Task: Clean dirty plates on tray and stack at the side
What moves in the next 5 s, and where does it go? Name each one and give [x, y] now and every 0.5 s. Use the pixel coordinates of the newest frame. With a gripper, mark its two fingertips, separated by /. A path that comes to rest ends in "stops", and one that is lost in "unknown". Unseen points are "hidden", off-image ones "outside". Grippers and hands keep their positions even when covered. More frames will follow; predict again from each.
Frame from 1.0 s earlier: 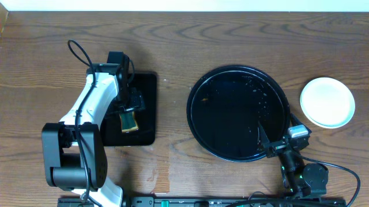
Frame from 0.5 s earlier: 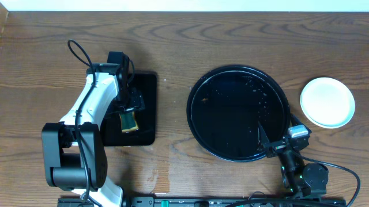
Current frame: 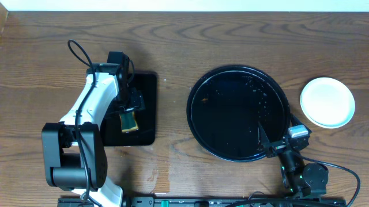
robot's left gripper: [114, 116]/[137, 111] [114, 116]/[137, 111] [114, 116]/[137, 111] [114, 107]/[137, 103] [83, 92]/[112, 85] [80, 115]/[108, 106] [87, 125]/[113, 117] [93, 126]/[117, 119] [94, 122]/[119, 116] stops

